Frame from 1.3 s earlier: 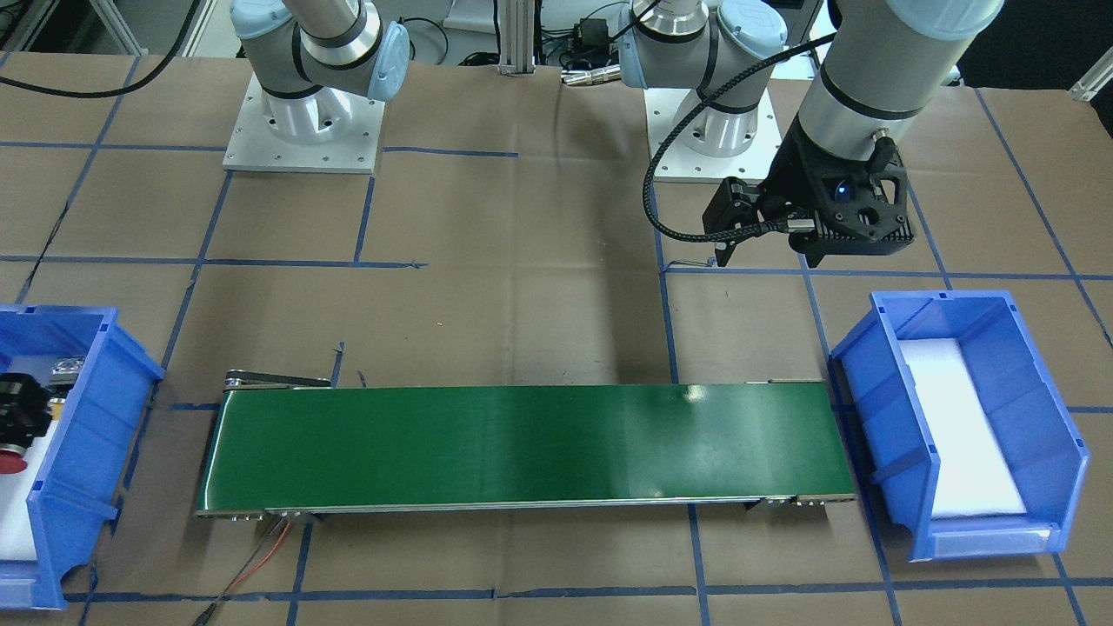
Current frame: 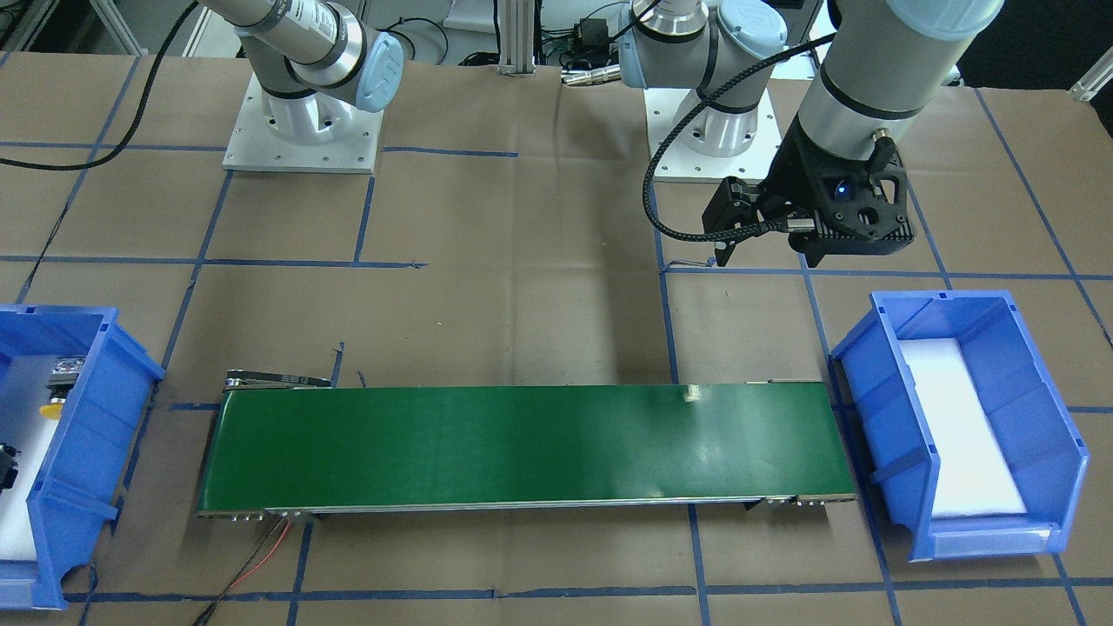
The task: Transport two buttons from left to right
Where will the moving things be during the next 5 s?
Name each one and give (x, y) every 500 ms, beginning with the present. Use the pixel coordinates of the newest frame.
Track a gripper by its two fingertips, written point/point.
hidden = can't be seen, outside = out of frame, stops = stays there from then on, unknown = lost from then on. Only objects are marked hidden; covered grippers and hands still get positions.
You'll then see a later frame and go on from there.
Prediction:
robot's right gripper: (4, 481)/outside (34, 472)/(1, 471) (39, 473)/(2, 471) (31, 477)/outside outside (17, 412)/outside (229, 343)/(130, 348) (337, 277)/(242, 287) (344, 209)/(255, 215) (343, 196)/(253, 202) (339, 194)/(249, 200)

